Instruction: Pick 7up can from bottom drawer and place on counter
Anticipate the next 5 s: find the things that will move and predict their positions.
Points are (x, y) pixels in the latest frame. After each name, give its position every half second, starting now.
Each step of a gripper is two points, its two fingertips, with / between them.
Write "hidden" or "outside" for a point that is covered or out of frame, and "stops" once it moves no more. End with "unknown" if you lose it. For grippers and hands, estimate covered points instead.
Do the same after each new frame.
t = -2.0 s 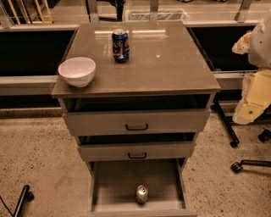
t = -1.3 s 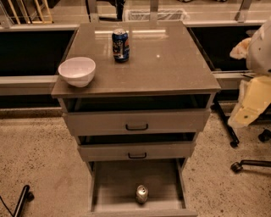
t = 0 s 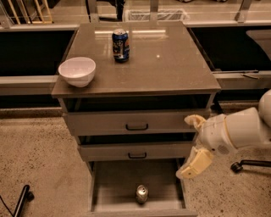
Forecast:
robot gripper: (185, 120)/(177, 175) (176, 141)/(166, 190) (169, 149)/(160, 196) (164, 151)/(157, 197) (158, 153)/(155, 198) (155, 156)/(153, 199) (152, 159)/(152, 200) (153, 163)/(150, 202) (150, 167)/(147, 204) (146, 171)/(143, 205) (141, 178)/(138, 203)

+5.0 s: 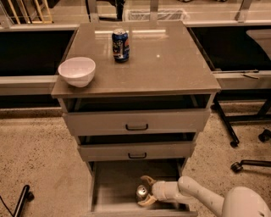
silver 7up can: (142, 195) (142, 193) (144, 189) (150, 181) (152, 178) (156, 174) (168, 161) (173, 154) (179, 147) (175, 128) (177, 111)
robot gripper: (141, 178)/(138, 203) (141, 180)/(138, 199) (142, 179)/(139, 195) (149, 171)/(148, 188) (151, 167)/(151, 185) (155, 163)/(156, 181) (168, 150)/(169, 170) (173, 143)/(175, 164) (177, 136)/(180, 158) (172, 116)/(176, 139) (172, 97)/(178, 122)

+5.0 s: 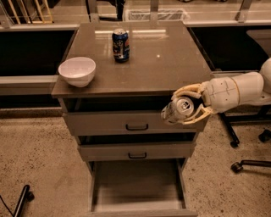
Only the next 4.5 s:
silver 7up can: (177, 111) (175, 87) (176, 64) (171, 53) (165, 55) (163, 58) (160, 64) (159, 65) (160, 65) (160, 64)
robot gripper: (172, 97)/(178, 122) (169, 72)/(176, 97) (170, 47)/(173, 71) (167, 35)/(166, 56) (162, 38)/(160, 56) (160, 41)/(158, 58) (157, 46)/(154, 61) (157, 48)/(154, 64) (158, 46)/(155, 67) (160, 44)/(155, 69)

